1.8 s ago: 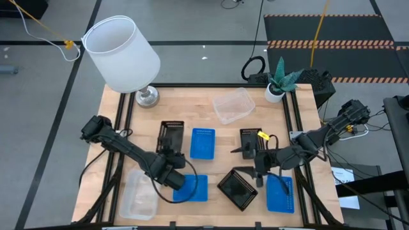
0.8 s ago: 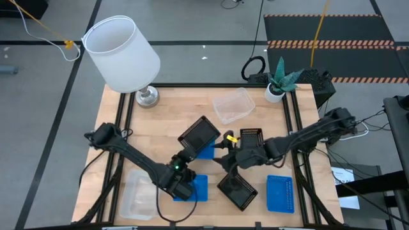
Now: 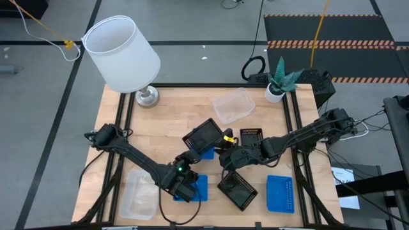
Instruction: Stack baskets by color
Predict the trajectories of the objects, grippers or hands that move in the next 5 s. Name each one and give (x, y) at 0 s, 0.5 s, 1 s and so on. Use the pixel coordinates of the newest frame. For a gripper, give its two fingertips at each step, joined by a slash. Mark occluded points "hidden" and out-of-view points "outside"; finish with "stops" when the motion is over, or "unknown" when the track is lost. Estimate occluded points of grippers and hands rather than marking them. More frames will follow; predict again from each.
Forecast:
black plastic basket: (203, 137) (206, 137) (206, 138) (208, 139) (216, 140) (223, 140) (233, 140) (243, 144) stops
robot's left gripper: (193, 149)/(192, 149) (195, 150)/(194, 150) (195, 150)/(195, 150) (199, 151)/(198, 151) (202, 149)/(201, 150) (203, 151)/(202, 156) (196, 139)/(198, 147) (198, 133)/(201, 141) (199, 134)/(202, 142) (203, 139)/(205, 147) (221, 151)/(219, 164)
robot's right gripper: (213, 148)/(213, 145) (215, 147)/(215, 146) (216, 148)/(215, 144) (217, 147)/(216, 146) (217, 147)/(217, 147) (222, 148)/(222, 148) (234, 148)/(234, 148) (238, 154)/(238, 154) (244, 153)/(244, 153) (242, 152)/(242, 152) (241, 156)/(241, 156)

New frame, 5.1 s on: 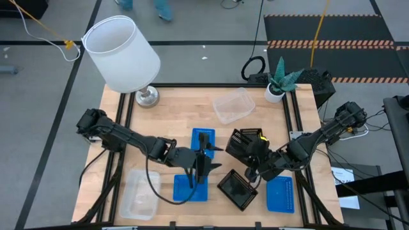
black plastic basket: (243, 147) (238, 150) (235, 153) (235, 154) (237, 161) (242, 165) (242, 161) (241, 164) (240, 166) (244, 162) (255, 157)
robot's left gripper: (223, 151)/(221, 165) (227, 152)/(224, 165) (226, 157)/(224, 162) (225, 162)/(225, 162) (225, 166)/(224, 167) (225, 170)/(225, 170) (224, 162)/(224, 162) (222, 164)/(222, 164) (222, 164)/(222, 165) (228, 157)/(226, 160) (227, 146)/(224, 159)
robot's right gripper: (239, 157)/(239, 157) (232, 164)/(232, 163) (232, 163)/(232, 163) (230, 165)/(230, 163) (230, 174)/(230, 163) (252, 190)/(248, 176) (259, 191)/(255, 178) (255, 184)/(252, 174) (253, 183)/(251, 176) (252, 179)/(252, 179) (265, 174)/(265, 174)

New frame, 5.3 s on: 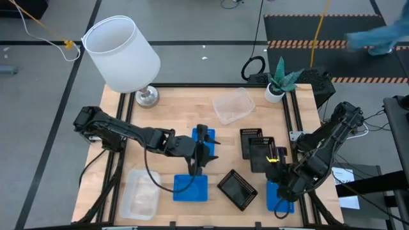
black plastic basket: (263, 155) (259, 147) (253, 141) stops
robot's right gripper: (268, 171)/(268, 171) (264, 161)/(264, 161) (258, 157)/(258, 157) (259, 158)/(259, 157) (258, 157)/(258, 157) (258, 156)/(258, 155) (258, 156)/(258, 153) (256, 160)/(255, 152) (255, 159)/(255, 159) stops

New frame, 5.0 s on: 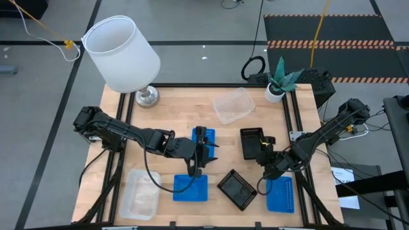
robot's right gripper: (256, 157)/(256, 157) (254, 158)/(254, 158) (253, 159)/(253, 159) (251, 158)/(251, 158) (250, 160)/(250, 160) (249, 159)/(249, 159) (249, 138)/(249, 138) (249, 133)/(249, 133) (246, 133)/(246, 133) stops

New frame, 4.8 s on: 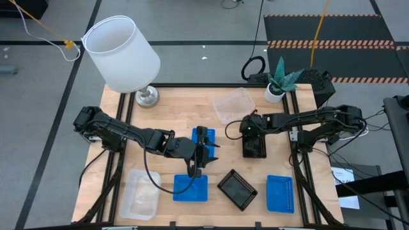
robot's left gripper: (219, 147)/(218, 158) (219, 147)/(217, 158) (219, 156)/(217, 167) (215, 165)/(214, 177) (203, 185)/(201, 197) (193, 193)/(191, 203) (192, 196)/(191, 207) (190, 195)/(190, 206) (191, 197)/(190, 203) (190, 201)/(190, 201) (189, 196)/(189, 197)
robot's right gripper: (243, 134)/(243, 134) (246, 135)/(246, 135) (249, 144)/(249, 144) (248, 163)/(248, 163) (249, 166)/(249, 166) (249, 166)/(249, 166) (249, 166)/(249, 166) (250, 166)/(250, 166) (249, 167)/(249, 167) (245, 170)/(245, 170) (233, 184)/(233, 182)

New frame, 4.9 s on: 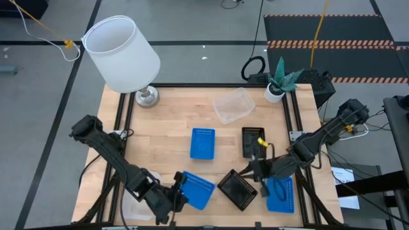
blue plastic basket: (195, 190) (202, 181) (206, 178) (208, 176) (209, 175) (211, 166) (214, 152) (216, 141) stops
robot's left gripper: (188, 200)/(188, 200) (194, 185)/(193, 185) (196, 186)/(196, 186) (196, 186)/(196, 186) (197, 184)/(197, 185) (203, 171)/(201, 181) (204, 161)/(205, 177) (206, 159)/(207, 173) (205, 150)/(206, 164) (207, 150)/(208, 163) (214, 147)/(215, 164)
robot's right gripper: (237, 176)/(237, 175) (226, 197)/(223, 189) (227, 198)/(223, 188) (220, 189)/(217, 181) (220, 184)/(220, 184) (222, 179)/(222, 178) (222, 166)/(222, 165) (222, 156)/(222, 156) stops

